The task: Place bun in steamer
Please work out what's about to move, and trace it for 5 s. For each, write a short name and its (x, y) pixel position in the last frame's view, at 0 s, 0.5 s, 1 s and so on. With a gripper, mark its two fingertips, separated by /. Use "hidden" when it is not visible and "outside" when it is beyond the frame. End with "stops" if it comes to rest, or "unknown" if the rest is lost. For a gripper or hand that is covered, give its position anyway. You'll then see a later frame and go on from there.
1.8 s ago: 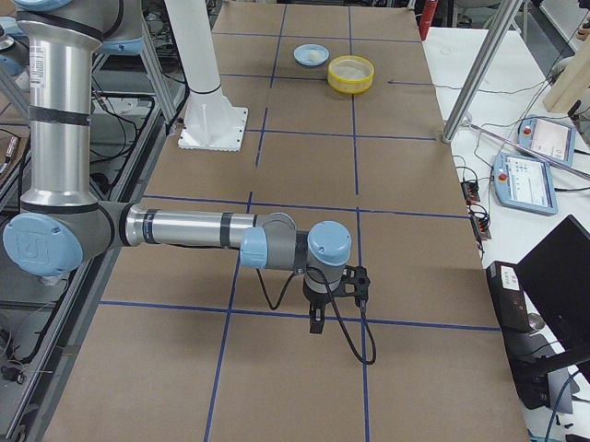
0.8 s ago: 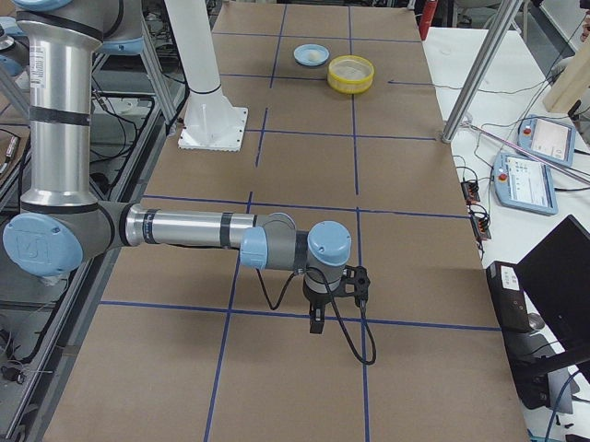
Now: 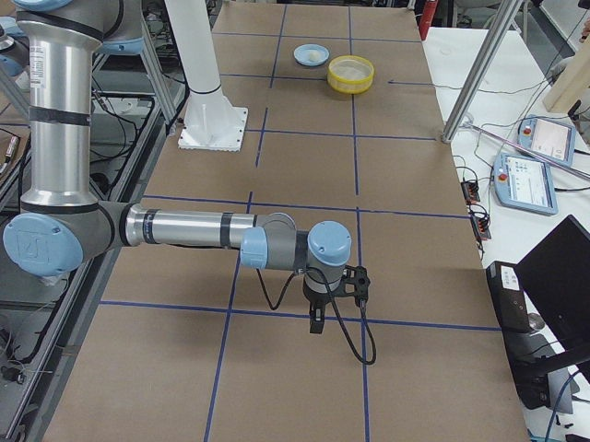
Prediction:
right gripper: outside outside (318, 41)/(318, 36) (317, 46)/(317, 41) (314, 54)/(314, 48) (314, 57)/(314, 52) (313, 59)/(314, 54) (313, 60)/(313, 55) (312, 59)/(313, 55) (312, 56)/(313, 52) (311, 53)/(312, 49)

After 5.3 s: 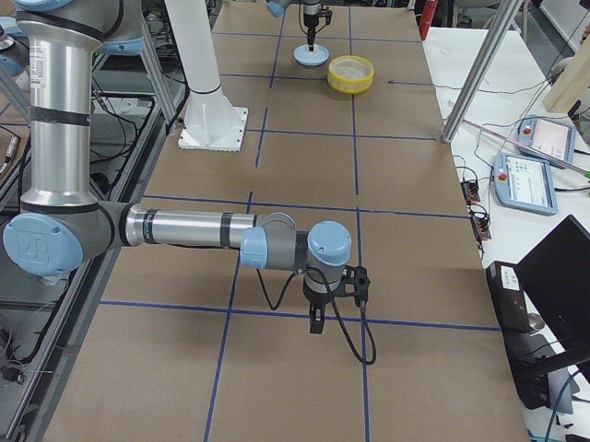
white bun: (312, 49) (335, 41) (349, 48) (351, 68) (350, 70) stops
right gripper: (311, 52)/(312, 47) (335, 44)/(335, 39) (348, 50)/(349, 45) (350, 70)/(351, 65) (349, 72)/(350, 67) (348, 74)/(349, 68) (347, 75)/(348, 70) outside outside outside outside

